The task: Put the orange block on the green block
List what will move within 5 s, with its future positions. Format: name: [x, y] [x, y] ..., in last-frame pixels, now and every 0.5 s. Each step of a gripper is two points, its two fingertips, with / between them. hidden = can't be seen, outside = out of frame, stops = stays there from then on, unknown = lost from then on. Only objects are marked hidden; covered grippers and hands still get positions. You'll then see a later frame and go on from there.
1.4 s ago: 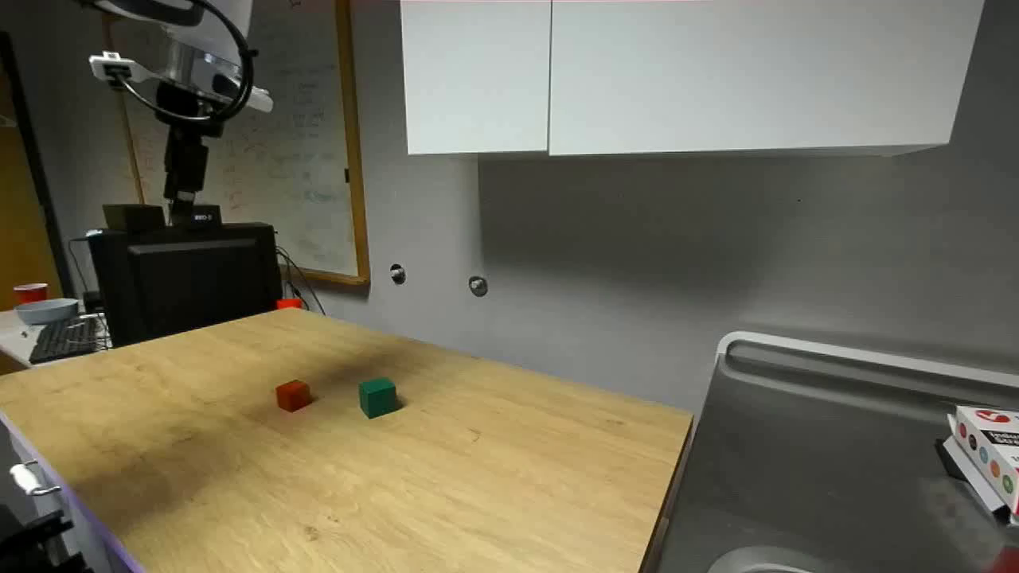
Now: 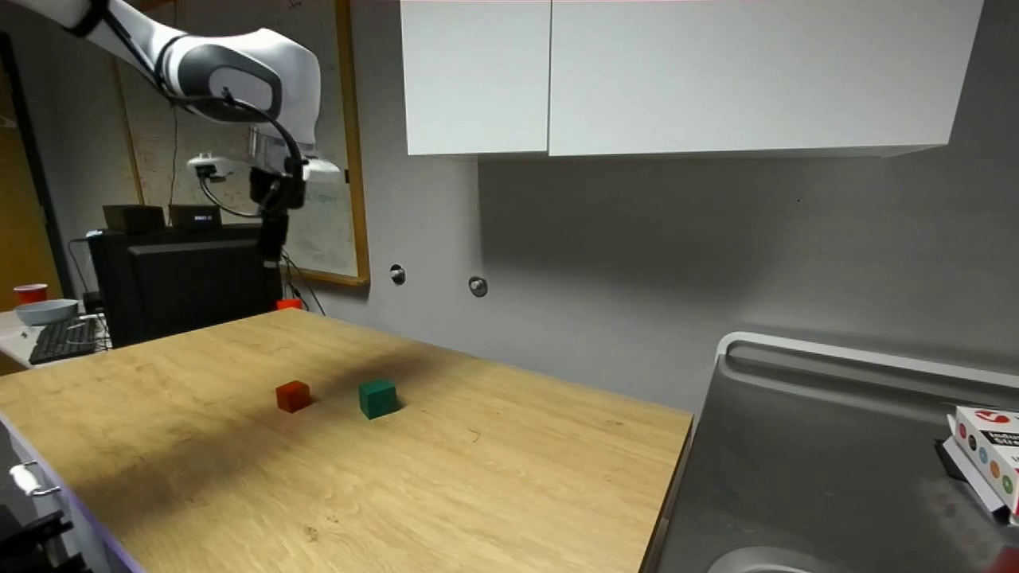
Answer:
gripper: [269, 277]/[274, 258] [289, 354]/[305, 334] [284, 367]/[309, 350] [284, 372]/[312, 358] [279, 387]/[311, 375] [274, 387]/[308, 377] [260, 396]/[297, 387] [262, 403]/[283, 398] [303, 389]/[303, 389] [329, 368]/[336, 365] [317, 380]/[339, 367]

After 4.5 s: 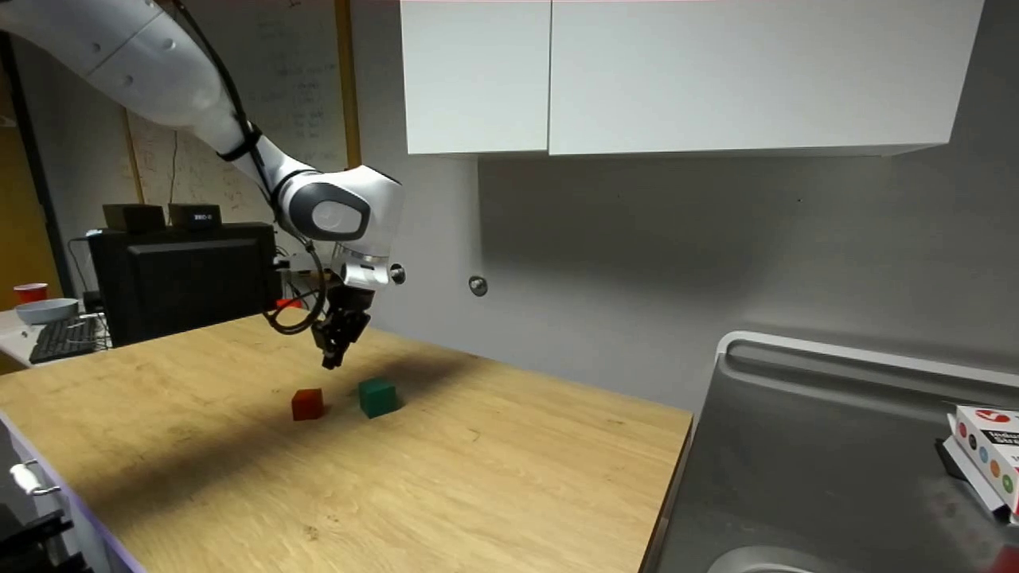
orange block: [307, 404] [307, 404] [307, 404] [307, 404] [307, 404] [309, 403] [323, 392] [353, 362] [375, 355] [379, 370] [384, 374]
gripper: [328, 368]/[333, 365] [319, 379]/[340, 366] [281, 393]/[316, 373] [270, 399]/[307, 378] [280, 404]/[312, 384] [292, 415]/[316, 397] [309, 404]/[321, 394] [348, 370]/[358, 360] [365, 369]/[376, 360] [368, 382]/[379, 372] [373, 386]/[385, 377]

